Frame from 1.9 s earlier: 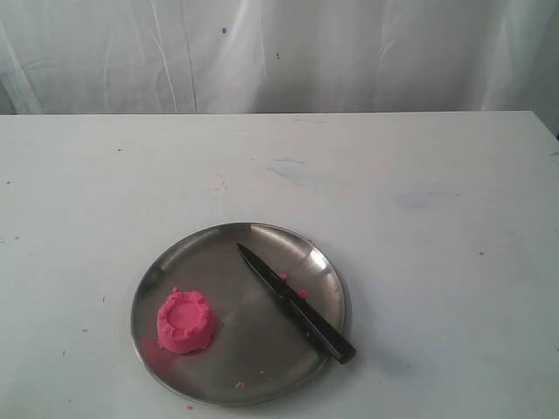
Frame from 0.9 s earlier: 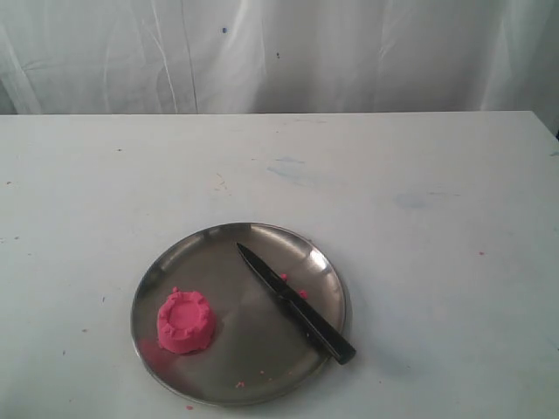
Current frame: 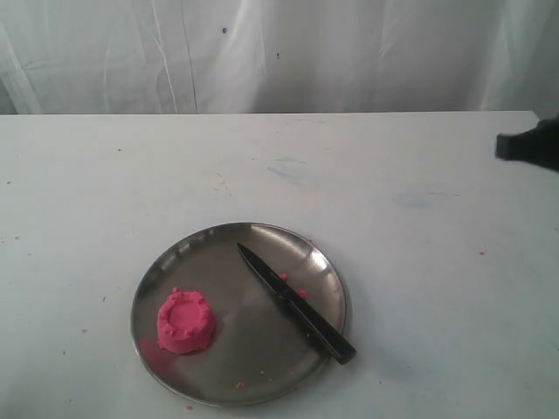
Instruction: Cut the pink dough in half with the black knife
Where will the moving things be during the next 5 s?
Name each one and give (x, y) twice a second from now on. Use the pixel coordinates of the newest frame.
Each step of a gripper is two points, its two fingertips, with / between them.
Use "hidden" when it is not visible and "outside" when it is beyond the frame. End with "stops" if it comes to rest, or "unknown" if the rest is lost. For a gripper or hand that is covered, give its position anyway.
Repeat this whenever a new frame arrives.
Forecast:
black knife: (296, 304) (296, 304) (296, 304) (296, 304) (299, 310) (303, 321) (307, 331) stops
robot's right gripper: (535, 141)/(535, 141) (363, 236)/(363, 236) (301, 307)/(323, 286) (298, 325)/(325, 297) (297, 340)/(325, 314) (307, 344)/(321, 331) (329, 360)/(344, 346) (332, 370)/(353, 349) (334, 280)/(357, 258) (414, 245)/(439, 248) (387, 301)/(414, 315)

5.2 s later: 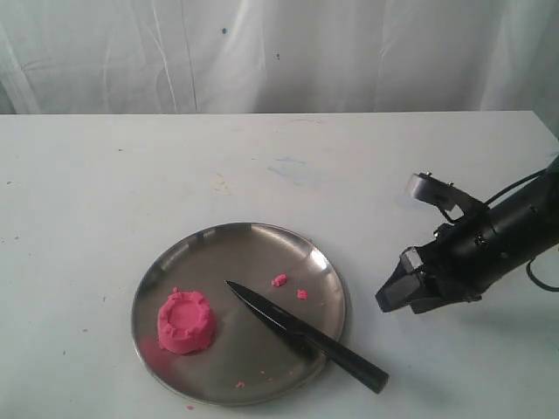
black knife: (307, 334) (307, 334) (307, 334) (306, 334) (302, 333) (298, 320) (306, 203) (325, 145) (332, 143) (328, 138) (323, 132)
robot's left gripper: outside outside outside outside outside outside outside outside outside outside (73, 218)/(77, 220)
robot's right gripper: (375, 306)/(404, 310) (362, 308)/(395, 313) (339, 345)/(368, 344) (322, 384)/(348, 382) (328, 396)/(336, 394) (324, 378)/(333, 376) (326, 302)/(335, 298) (365, 203)/(378, 198) (339, 212)/(351, 208) stops

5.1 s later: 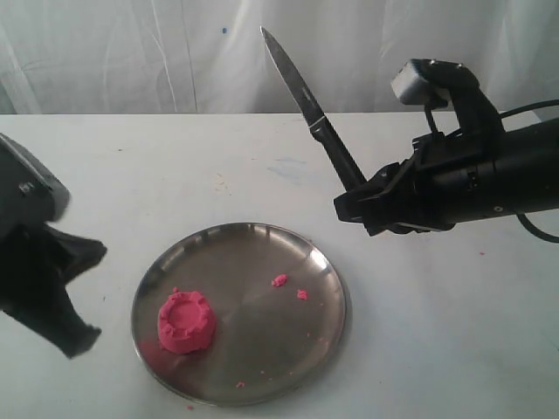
black knife: (322, 131) (324, 131) (328, 133) (328, 161) (303, 228) (262, 286) (251, 306) (255, 296) (251, 302) stops
pink dough: (186, 321) (186, 321) (191, 316) (201, 302) (205, 293) stops
robot's left gripper: (98, 252)/(101, 255) (105, 348)/(106, 351) (157, 350)/(158, 353) (189, 319)/(190, 322) (196, 274)/(197, 277) (135, 222)/(138, 222) (164, 241)/(167, 242) (172, 240)/(175, 241) (177, 249)/(180, 250) (178, 254)/(181, 255) (181, 263)/(184, 264)
robot's right gripper: (337, 209)/(349, 205) (338, 209)/(349, 205) (345, 206)/(357, 202) (353, 241)/(365, 238) (318, 292)/(329, 287) (298, 342)/(307, 331) (294, 357)/(303, 346) (297, 346)/(306, 335) (294, 352)/(303, 340) (294, 350)/(303, 338) (294, 342)/(302, 330)

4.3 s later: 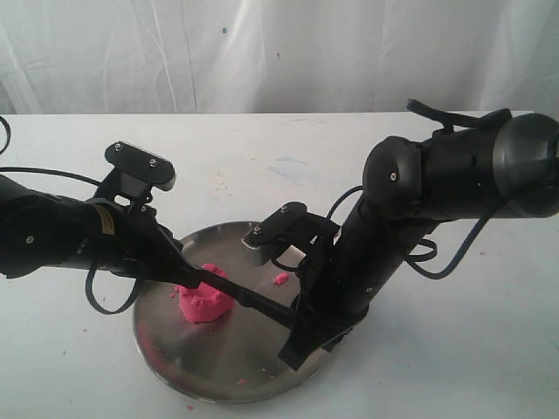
robot's left gripper: (177, 251)/(179, 252) (181, 263)/(184, 263) (181, 266)/(184, 267) (179, 270)/(182, 270) (180, 267)/(183, 268) (188, 260)/(191, 261) (189, 264)/(192, 265) (193, 266)/(196, 267) (176, 236)/(179, 236) (161, 256)/(164, 256) (179, 265)/(182, 266)

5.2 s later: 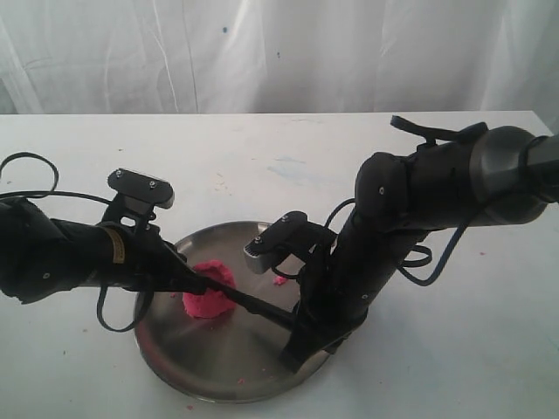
robot's left gripper: (183, 267)/(186, 268) (182, 270)/(185, 271) (184, 274)/(187, 275) (188, 260)/(190, 260) (184, 271)/(187, 272) (184, 271)/(187, 271) (183, 271)/(185, 271) (182, 272)/(184, 272) (183, 270)/(186, 270) (184, 209)/(187, 210) (71, 202)/(74, 203)

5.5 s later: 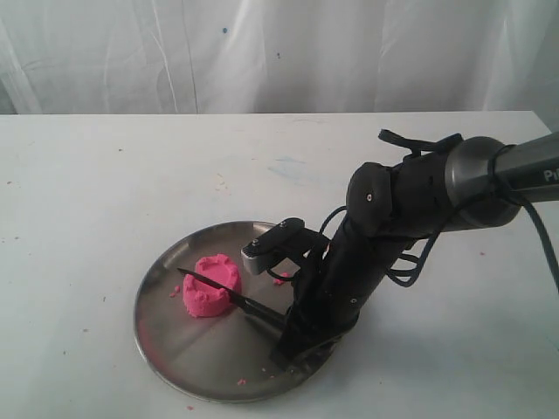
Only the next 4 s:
black knife: (254, 308) (254, 308) (253, 309) (251, 312) (251, 313) (254, 309) (258, 303) (260, 298) (261, 297)
robot's right gripper: (292, 360)/(301, 350) (292, 361)/(301, 350) (293, 365)/(302, 354) (294, 369)/(302, 358) (293, 369)/(302, 358) (292, 364)/(301, 353) (289, 354)/(300, 345) (291, 347)/(302, 339) (290, 344)/(301, 335)

